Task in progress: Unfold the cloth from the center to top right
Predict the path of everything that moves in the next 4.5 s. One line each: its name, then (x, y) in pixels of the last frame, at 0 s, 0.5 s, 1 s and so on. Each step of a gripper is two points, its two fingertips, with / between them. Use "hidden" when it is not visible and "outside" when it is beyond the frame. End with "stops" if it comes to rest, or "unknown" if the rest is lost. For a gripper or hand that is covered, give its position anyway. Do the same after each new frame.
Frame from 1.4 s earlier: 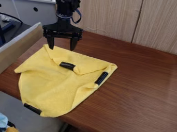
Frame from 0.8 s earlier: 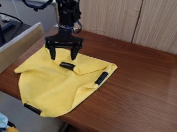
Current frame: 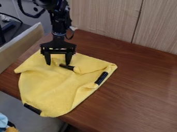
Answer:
yellow cloth with black tape: (58, 80) (58, 80) (58, 79) (58, 79) (61, 75) (64, 72) (65, 72) stops
black robot gripper: (49, 65)/(67, 65) (55, 65)/(66, 64) (62, 64)/(65, 64) (62, 61)/(65, 61) (71, 47)/(74, 47) (82, 38)/(85, 38) (85, 41)/(88, 42) (84, 44)/(89, 44) (77, 44)/(91, 44) (77, 39)/(93, 39)

